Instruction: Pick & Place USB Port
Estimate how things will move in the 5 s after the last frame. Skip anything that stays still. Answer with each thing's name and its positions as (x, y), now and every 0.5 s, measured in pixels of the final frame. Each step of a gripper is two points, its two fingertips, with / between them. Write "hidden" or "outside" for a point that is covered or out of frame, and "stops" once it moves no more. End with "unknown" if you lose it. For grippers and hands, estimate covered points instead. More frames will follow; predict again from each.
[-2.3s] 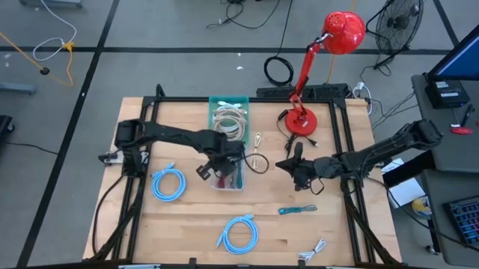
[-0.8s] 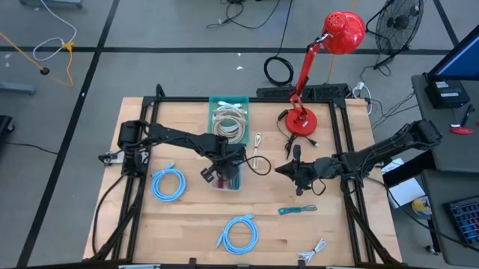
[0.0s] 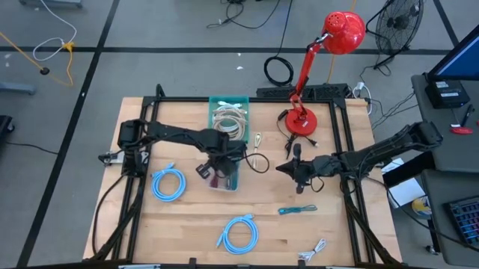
robot's left gripper: (219, 166)/(219, 166) (212, 172)/(212, 172) (219, 172)/(219, 172) (222, 172)/(222, 172) (220, 170)/(220, 170) (222, 167)/(222, 167) (231, 167)/(231, 167) (233, 186)/(233, 186) (237, 182)/(237, 182) (223, 151)/(223, 151) (211, 153)/(211, 153)
robot's right gripper: (276, 168)/(276, 168) (275, 170)/(275, 170) (275, 171)/(275, 171) (275, 171)/(275, 171) (275, 171)/(275, 171) (275, 170)/(275, 170) (276, 173)/(276, 173) (287, 199)/(287, 199) (303, 214)/(303, 214) (297, 207)/(297, 206) (301, 216)/(298, 208)

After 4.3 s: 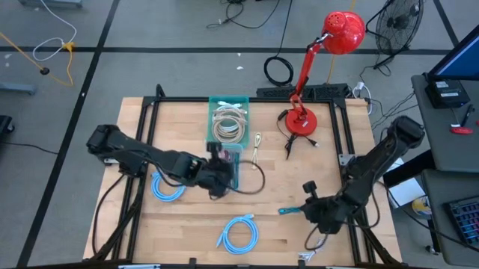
teal bundled cable: (297, 209) (297, 209) (297, 209) (293, 206) (273, 188) (253, 165) (244, 158) (242, 157) (239, 154) (239, 155) (225, 142)
robot's left gripper: (231, 163)/(231, 163) (211, 152)/(211, 152) (213, 157)/(213, 157) (214, 158)/(214, 158) (209, 145)/(209, 145) (209, 142)/(209, 142) (222, 160)/(222, 161) (233, 152)/(233, 164) (240, 150)/(241, 162) (240, 150)/(240, 152) (224, 141)/(225, 142)
robot's right gripper: (300, 209)/(300, 209) (300, 208)/(299, 201) (303, 215)/(302, 207) (302, 208)/(301, 204) (277, 186)/(277, 186) (252, 159)/(252, 159) (245, 159)/(245, 159) (241, 158)/(241, 158) (238, 154)/(238, 154) (238, 160)/(238, 159) (245, 180)/(245, 169)

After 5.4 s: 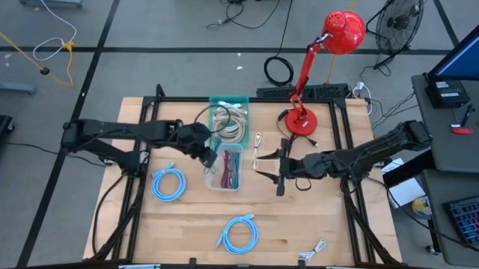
teal bundled cable: (212, 155) (217, 168) (216, 169) (216, 169) (218, 168) (222, 169) (223, 170) (221, 170) (219, 169) stops
robot's left gripper: (214, 156)/(215, 156) (221, 169)/(222, 170) (215, 166)/(219, 168) (225, 164)/(228, 166) (224, 164)/(224, 164) (230, 169)/(230, 169) (235, 168)/(235, 168) (232, 167)/(232, 167) (226, 160)/(226, 160) (225, 155)/(225, 156) (220, 155)/(220, 155)

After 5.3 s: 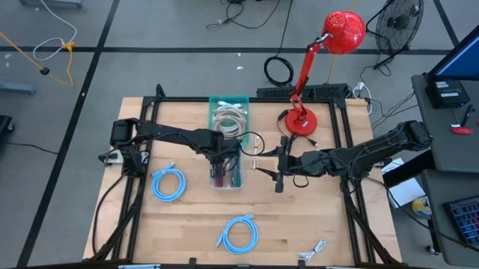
robot's left gripper: (219, 158)/(219, 158) (218, 169)/(218, 169) (218, 172)/(218, 172) (224, 171)/(224, 171) (228, 171)/(228, 171) (224, 161)/(224, 162) (228, 157)/(228, 159) (223, 157)/(224, 163) (225, 158)/(226, 164) (222, 160)/(223, 167) (222, 163)/(222, 164)

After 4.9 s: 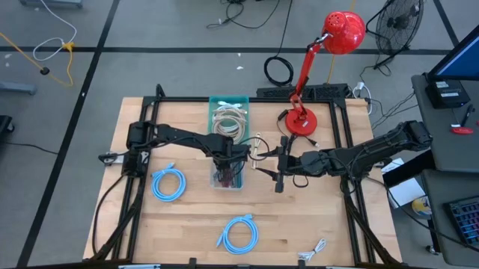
robot's left gripper: (222, 163)/(222, 164) (225, 159)/(225, 159) (220, 163)/(221, 163) (220, 162)/(220, 162) (216, 170)/(216, 170) (216, 169)/(219, 171) (215, 162)/(217, 165) (215, 159)/(216, 163) (212, 149)/(215, 153) (207, 148)/(210, 152) (207, 151)/(210, 154)
robot's right gripper: (256, 167)/(257, 156) (256, 167)/(257, 156) (256, 167)/(257, 156) (256, 168)/(257, 156) (256, 168)/(257, 156) (256, 168)/(257, 156) (256, 168)/(257, 156) (258, 169)/(259, 158) (273, 153)/(279, 146) (260, 149)/(266, 145) (253, 148)/(259, 144)

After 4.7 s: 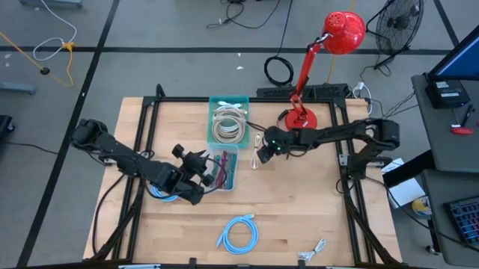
cream bundled cable: (256, 151) (256, 151) (256, 151) (258, 150) (264, 154) (251, 158) (233, 158) (229, 159) (231, 167) (232, 166) (235, 158)
robot's left gripper: (207, 150)/(210, 154) (207, 151)/(210, 154) (208, 153)/(211, 156) (208, 154)/(211, 157) (208, 155)/(211, 158) (208, 155)/(211, 158) (190, 147)/(191, 148) (181, 154)/(181, 154) (214, 170)/(214, 170) (229, 142)/(229, 142) (241, 155)/(241, 161)
robot's right gripper: (260, 151)/(266, 147) (254, 148)/(260, 144) (251, 150)/(257, 146) (258, 147)/(259, 147) (263, 151)/(264, 151) (244, 165)/(244, 165) (235, 162)/(235, 162) (233, 157)/(233, 157) (234, 167)/(234, 167) (238, 166)/(238, 166) (242, 154)/(242, 154)

